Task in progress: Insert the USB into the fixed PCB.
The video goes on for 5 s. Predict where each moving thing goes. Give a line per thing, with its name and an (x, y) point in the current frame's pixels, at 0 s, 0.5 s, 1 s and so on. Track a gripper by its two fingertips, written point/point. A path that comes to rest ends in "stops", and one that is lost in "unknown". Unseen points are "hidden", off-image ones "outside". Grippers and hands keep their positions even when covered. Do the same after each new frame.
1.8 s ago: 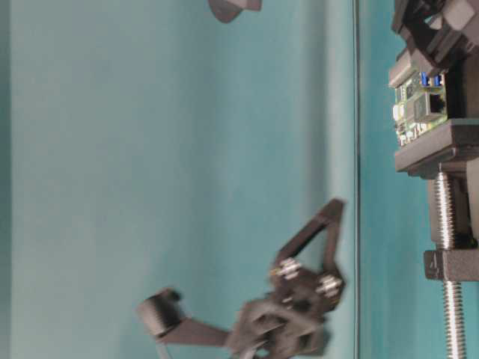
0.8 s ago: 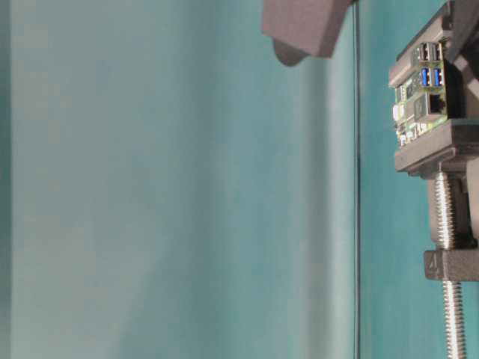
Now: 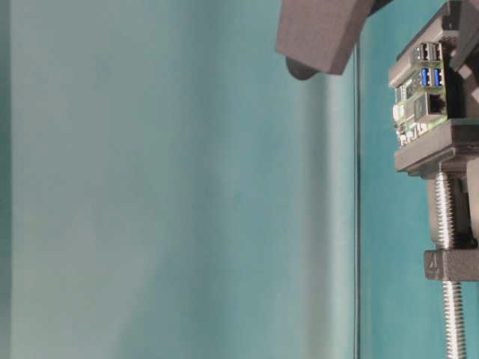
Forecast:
right gripper: (451, 67)/(460, 72) (456, 60)/(463, 64) (460, 52)/(465, 56) outside outside outside outside outside outside outside outside

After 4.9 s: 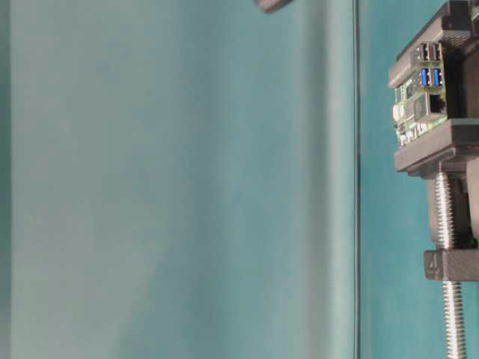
right gripper: outside (466, 36)/(472, 39) (457, 43)/(463, 46) (449, 49)/(455, 52) (442, 51)/(448, 54) (443, 51)/(449, 54) (437, 49)/(443, 52) (437, 49)/(443, 52) (433, 48)/(438, 51) stops

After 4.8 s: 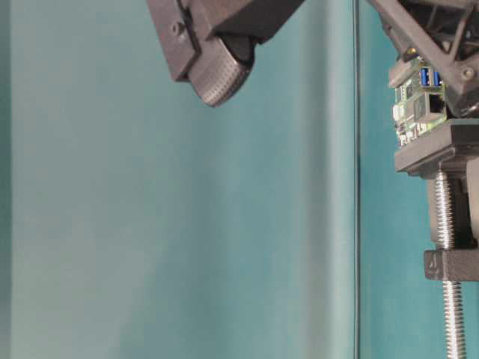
right gripper: (433, 45)/(439, 48) (431, 45)/(437, 49) (432, 45)/(438, 51) (433, 45)/(439, 51) (431, 45)/(437, 51) (430, 45)/(436, 51) (428, 45)/(434, 51) (428, 44)/(434, 51) (426, 40)/(441, 53) (421, 33)/(449, 55) (395, 8)/(431, 31)

